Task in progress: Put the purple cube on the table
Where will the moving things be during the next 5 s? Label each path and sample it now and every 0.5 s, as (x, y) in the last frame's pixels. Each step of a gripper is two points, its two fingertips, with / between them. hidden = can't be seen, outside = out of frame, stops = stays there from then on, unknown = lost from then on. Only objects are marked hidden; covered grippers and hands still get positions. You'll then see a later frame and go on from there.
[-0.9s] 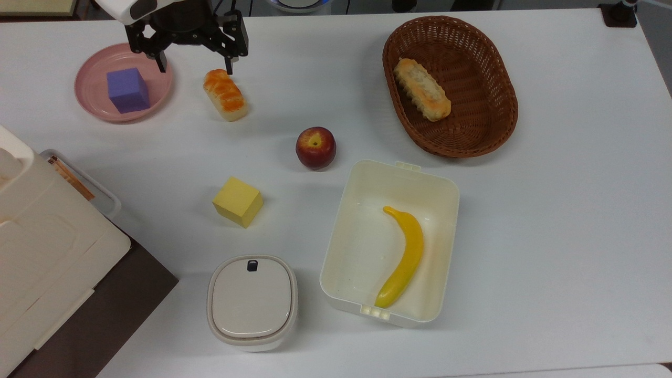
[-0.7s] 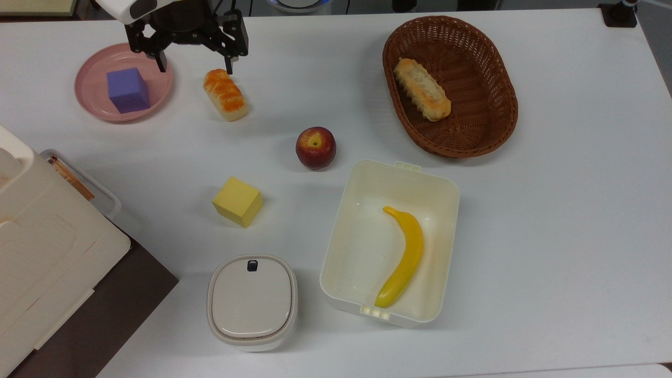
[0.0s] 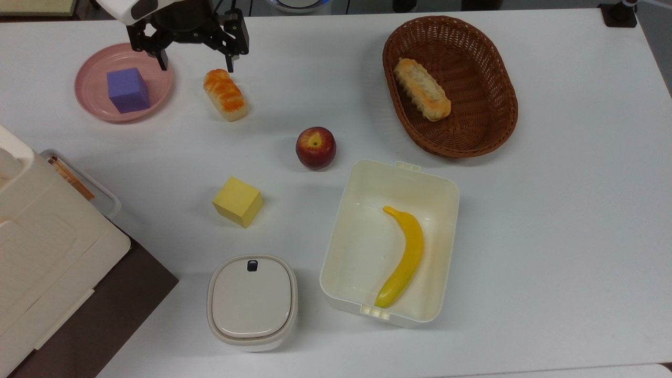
purple cube: (128, 90) (128, 90) (128, 90) (128, 90) (128, 90) (128, 90) (128, 90) (132, 89) (165, 92) (224, 128) (239, 143)
gripper: (167, 64)/(227, 66) (144, 54)/(203, 58) (108, 48)/(162, 44) (80, 54)/(129, 44) (87, 70)/(132, 60) (93, 84)/(137, 76) (103, 88)/(142, 81) (117, 87)/(140, 82) (147, 82)/(172, 79) (187, 106)/(237, 106) (176, 84)/(232, 85)

